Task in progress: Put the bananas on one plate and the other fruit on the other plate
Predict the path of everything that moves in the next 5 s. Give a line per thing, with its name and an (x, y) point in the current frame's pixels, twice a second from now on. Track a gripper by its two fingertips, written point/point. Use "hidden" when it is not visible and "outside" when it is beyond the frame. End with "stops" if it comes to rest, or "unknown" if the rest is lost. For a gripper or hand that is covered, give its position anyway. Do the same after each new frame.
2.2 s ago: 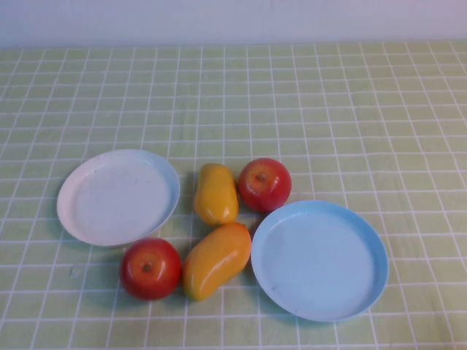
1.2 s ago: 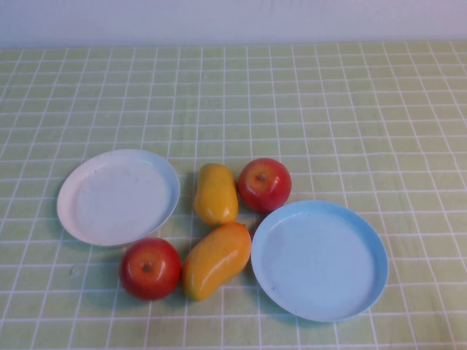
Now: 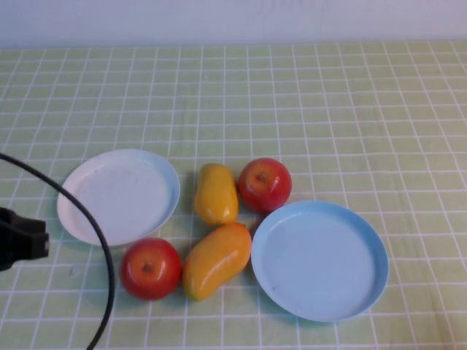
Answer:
red apple: (150, 268) (150, 268) (150, 268) (150, 268) (151, 268) (152, 268) (152, 270) (154, 273) (139, 209) (115, 189) (116, 194)
robot's left gripper: (35, 233)/(35, 233) (112, 268)/(112, 268) (134, 254)/(154, 298) (141, 238)/(162, 288) (144, 245)/(163, 293) (146, 243)/(165, 289) (146, 242)/(165, 289) (146, 250)/(160, 284) (123, 184)/(143, 215) (101, 176)/(127, 199) (90, 128)/(131, 154)

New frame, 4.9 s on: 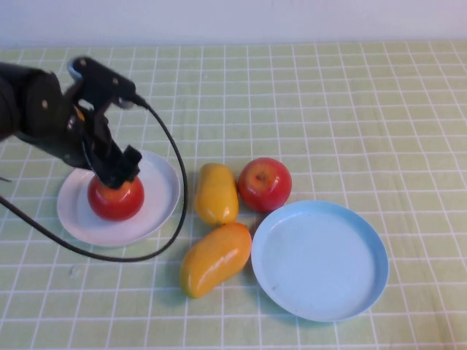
red apple: (116, 194) (117, 193) (118, 193) (119, 193) (118, 193) (118, 193) (118, 193) (118, 193) (118, 193) (109, 198) (97, 204)
red apple: (264, 184) (264, 184) (264, 184) (264, 184) (265, 185) (266, 187) (267, 188) (217, 174) (168, 159) (155, 170) (152, 188)
robot's left gripper: (92, 146)/(131, 172) (181, 119)/(219, 146) (249, 146)/(283, 173) (257, 155)/(282, 187) (260, 159)/(284, 191) (260, 159)/(284, 191) (262, 163)/(281, 187) (215, 121)/(235, 146) (144, 125)/(168, 147) (142, 149)/(165, 169) (131, 148)/(162, 174)

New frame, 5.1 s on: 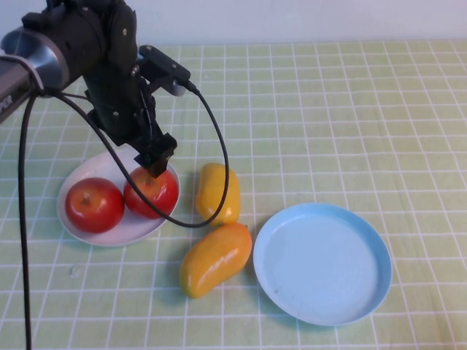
robot's left gripper: (125, 143)/(157, 170) (97, 133)/(107, 140) (45, 197)/(45, 197) (7, 210)/(8, 210) outside outside outside stops

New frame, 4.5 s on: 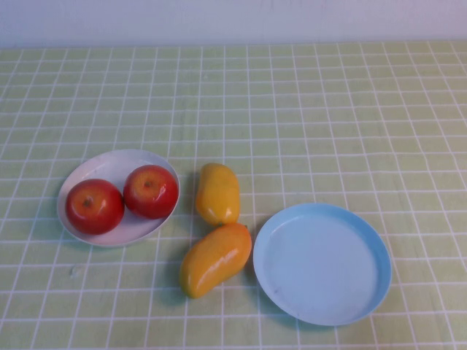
orange mango: (215, 259) (215, 259) (215, 259) (215, 259) (215, 259) (215, 259) (215, 261) (227, 239) (269, 209) (309, 223) (307, 242)
robot's right gripper: outside outside (311, 235)/(311, 235) (226, 268)/(218, 244) (228, 283)/(199, 237) (210, 283)/(184, 241) (211, 287)/(194, 250) (195, 257)/(192, 216) (245, 208)/(280, 186) (280, 249)/(321, 237) (279, 259)/(321, 249)

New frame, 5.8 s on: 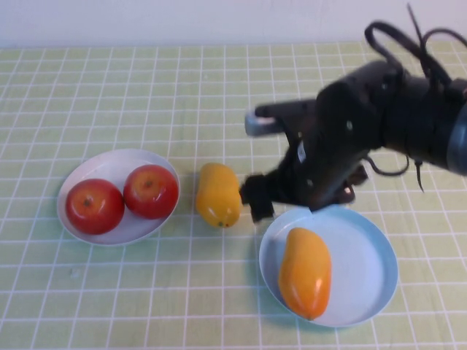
yellow mango: (217, 194) (217, 194) (223, 195) (225, 192) (279, 158) (356, 268) (356, 268) (358, 271) (363, 271) stops
robot's right gripper: (257, 216)/(308, 207) (205, 177)/(252, 173) (199, 195)/(244, 189) (203, 199)/(239, 193) (251, 162)/(293, 151) (327, 262)/(373, 263) (325, 261)/(374, 263) (343, 246)/(402, 246) (438, 278)/(443, 277) outside outside

